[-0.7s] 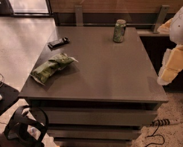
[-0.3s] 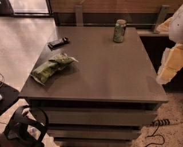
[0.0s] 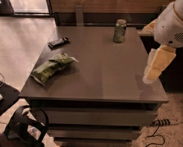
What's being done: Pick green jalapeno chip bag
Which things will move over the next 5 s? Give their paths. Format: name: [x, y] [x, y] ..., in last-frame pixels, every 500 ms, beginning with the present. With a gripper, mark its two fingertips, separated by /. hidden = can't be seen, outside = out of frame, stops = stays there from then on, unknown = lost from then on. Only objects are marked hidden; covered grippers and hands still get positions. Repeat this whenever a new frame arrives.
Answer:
green jalapeno chip bag: [52, 68] [52, 68] [52, 68] [52, 68] [52, 68] [52, 68] [52, 68] [51, 68] [49, 69] [47, 67] [46, 65]
white gripper with yellow fingers: [147, 82]/[143, 30] [118, 87]/[113, 38] [97, 87]/[95, 41] [80, 85]/[82, 42] [67, 82]/[73, 38] [63, 82]/[68, 40] [59, 82]/[63, 43] [54, 81]/[58, 49] [52, 74]/[54, 58] [52, 70]/[53, 61] [51, 69]/[53, 61]

